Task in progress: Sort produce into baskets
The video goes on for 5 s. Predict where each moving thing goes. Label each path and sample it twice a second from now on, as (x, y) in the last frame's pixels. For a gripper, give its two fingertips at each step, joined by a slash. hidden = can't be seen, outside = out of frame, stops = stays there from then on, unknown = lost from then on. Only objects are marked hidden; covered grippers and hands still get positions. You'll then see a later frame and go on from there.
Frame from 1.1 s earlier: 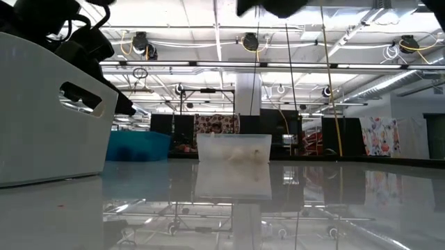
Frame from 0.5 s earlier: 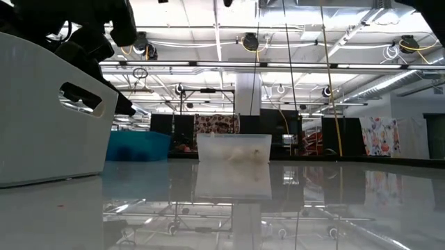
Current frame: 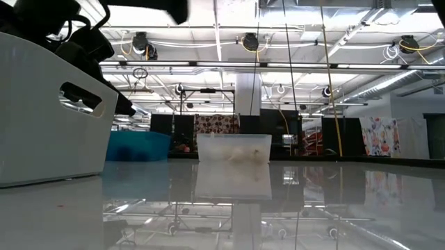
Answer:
robot's left gripper: (135, 112)/(131, 105) (139, 105)/(137, 97) (143, 77)/(138, 63) (121, 31)/(108, 10) (118, 29)/(102, 5) (114, 53)/(97, 30) (109, 88)/(97, 71) (109, 98)/(102, 85) stops
robot's right gripper: outside outside/(221, 5) (282, 41)/(276, 47) (305, 54)/(303, 68) (325, 55)/(323, 71) (338, 71)/(337, 77) (345, 85)/(345, 85) (343, 96)/(343, 96) (340, 90)/(340, 90) stops

